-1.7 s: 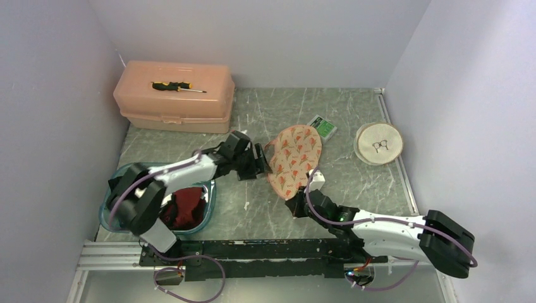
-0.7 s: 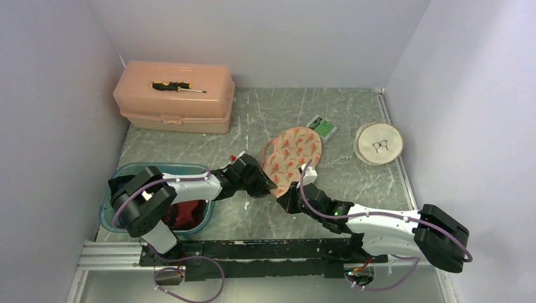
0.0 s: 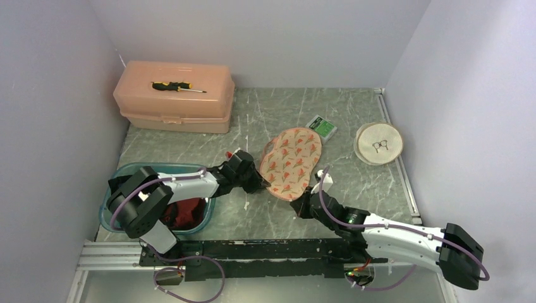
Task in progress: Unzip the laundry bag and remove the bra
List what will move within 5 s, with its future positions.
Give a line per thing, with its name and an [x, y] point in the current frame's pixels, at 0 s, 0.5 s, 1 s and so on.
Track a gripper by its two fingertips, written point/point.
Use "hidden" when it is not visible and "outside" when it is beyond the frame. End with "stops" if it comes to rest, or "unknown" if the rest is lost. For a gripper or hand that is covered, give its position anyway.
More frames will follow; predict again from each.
robot's left gripper: [269, 184]/[269, 184] [262, 179]/[263, 179] [249, 184]/[262, 177] [259, 198]/[272, 189] [261, 192]/[266, 188] [263, 190]/[264, 189] [261, 191]/[266, 187] [242, 185]/[257, 178] [236, 162]/[252, 157] [246, 162]/[258, 160] [254, 164]/[255, 164]
robot's right gripper: [292, 203]/[292, 203] [289, 203]/[290, 203] [271, 196]/[271, 196] [270, 197]/[270, 197] [274, 198]/[274, 198] [278, 199]/[278, 199] [279, 200]/[281, 200] [279, 194]/[295, 193] [289, 197]/[304, 198] [291, 192]/[305, 195] [296, 188]/[310, 192]

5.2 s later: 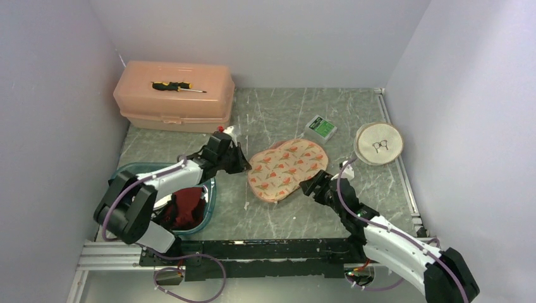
peach patterned laundry bag: [286, 169] [272, 168] [269, 165] [266, 162] [270, 170] [281, 180] [281, 183] [281, 183] [286, 179] [291, 175] [291, 175]
robot's left gripper: [251, 167]/[251, 167] [241, 167]/[241, 167] [242, 167]/[242, 167] [275, 176]/[275, 176] [295, 199]/[296, 200] [304, 201]/[309, 222] [262, 163]/[282, 176] [233, 168]/[255, 168] [227, 176]/[248, 175] [230, 177]/[251, 174] [237, 181]/[256, 177]
robot's right gripper: [301, 183]/[314, 189] [284, 171]/[295, 177] [281, 159]/[294, 165] [306, 166]/[320, 173] [320, 174]/[334, 181] [328, 178]/[342, 187] [310, 182]/[325, 188] [307, 189]/[323, 198] [317, 171]/[330, 183] [318, 151]/[332, 162] [306, 175]/[320, 180]

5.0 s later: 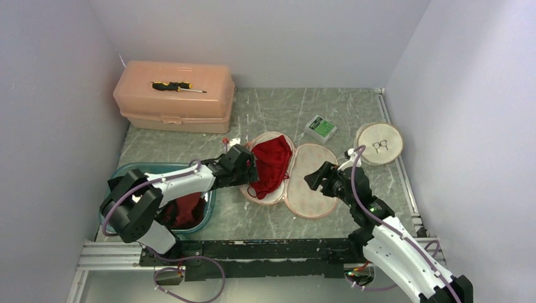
red bra: [271, 166] [281, 169] [281, 169] [281, 169] [281, 169] [280, 170] [279, 173] [278, 174] [277, 175] [280, 171] [281, 170]
robot's left gripper: [240, 181]/[258, 177] [261, 192]/[277, 191] [250, 173]/[266, 169] [260, 179]/[273, 177] [259, 183]/[269, 182] [267, 178]/[267, 178] [268, 177]/[268, 177] [262, 188]/[262, 188] [264, 186]/[264, 186] [271, 179]/[271, 179] [273, 176]/[273, 176]
robot's right gripper: [306, 177]/[320, 181] [306, 177]/[321, 181] [303, 176]/[317, 180] [302, 175]/[316, 178] [302, 174]/[316, 178] [301, 173]/[315, 177] [299, 169]/[311, 175] [290, 171]/[299, 177] [291, 170]/[301, 172] [284, 188]/[295, 183] [280, 192]/[287, 188]

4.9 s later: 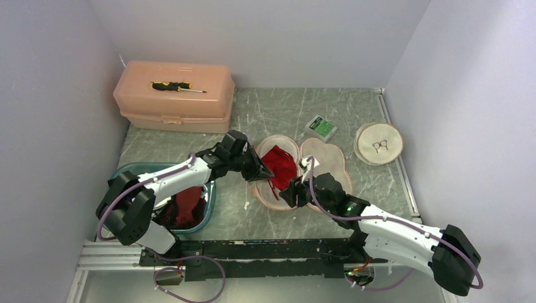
red bra: [281, 170] [281, 170] [281, 171] [281, 171] [280, 171] [279, 169] [278, 164] [280, 167] [284, 180] [284, 182] [279, 182]
robot's left gripper: [273, 176]/[273, 176] [257, 179]/[268, 173] [251, 170]/[262, 164] [264, 156]/[272, 152] [267, 161]/[270, 160] [268, 154]/[268, 154] [266, 145]/[266, 145] [268, 155]/[268, 155] [272, 171]/[272, 171] [268, 172]/[273, 173] [245, 170]/[263, 171]
robot's right gripper: [280, 193]/[288, 188] [287, 189]/[289, 188] [290, 200]/[292, 199] [288, 200]/[291, 199] [286, 201]/[290, 199] [286, 189]/[290, 187] [283, 182]/[285, 181] [291, 173]/[292, 172] [298, 165]/[299, 165] [295, 167]/[296, 167] [287, 164]/[289, 164]

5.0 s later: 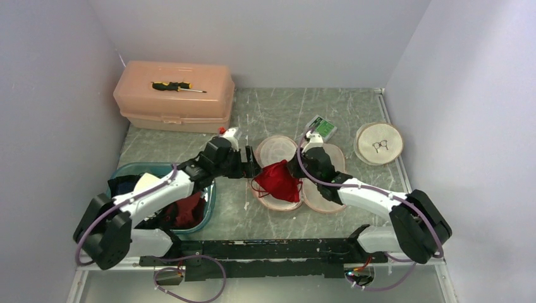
robot's left gripper: [243, 170]/[262, 170] [252, 165]/[269, 167] [249, 165]/[267, 165] [250, 174]/[265, 172] [252, 180]/[267, 177] [258, 175]/[270, 173] [261, 174]/[274, 172] stops
robot's right gripper: [287, 164]/[288, 164] [279, 159]/[290, 159] [278, 162]/[281, 161] [272, 181]/[273, 181] [271, 185]/[272, 185] [271, 178]/[277, 179] [283, 169]/[292, 169] [279, 176]/[289, 176] [280, 168]/[290, 168] [299, 181]/[311, 185] [294, 179]/[298, 180]

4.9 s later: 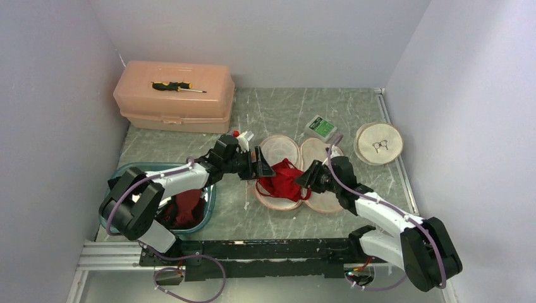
robot's left gripper: [262, 176]/[275, 174] [264, 178]/[276, 175] [258, 178]/[271, 175] [251, 179]/[264, 176] [249, 180]/[263, 177] [249, 180]/[263, 177] [254, 182]/[267, 177] [254, 188]/[267, 181] [258, 180]/[272, 174] [262, 183]/[272, 180] [262, 185]/[268, 184]
robot's right gripper: [294, 180]/[299, 182] [286, 175]/[289, 175] [284, 175]/[284, 175] [280, 179]/[281, 179] [286, 179]/[288, 180] [293, 172]/[302, 173] [276, 176]/[277, 176] [276, 186]/[277, 186] stops

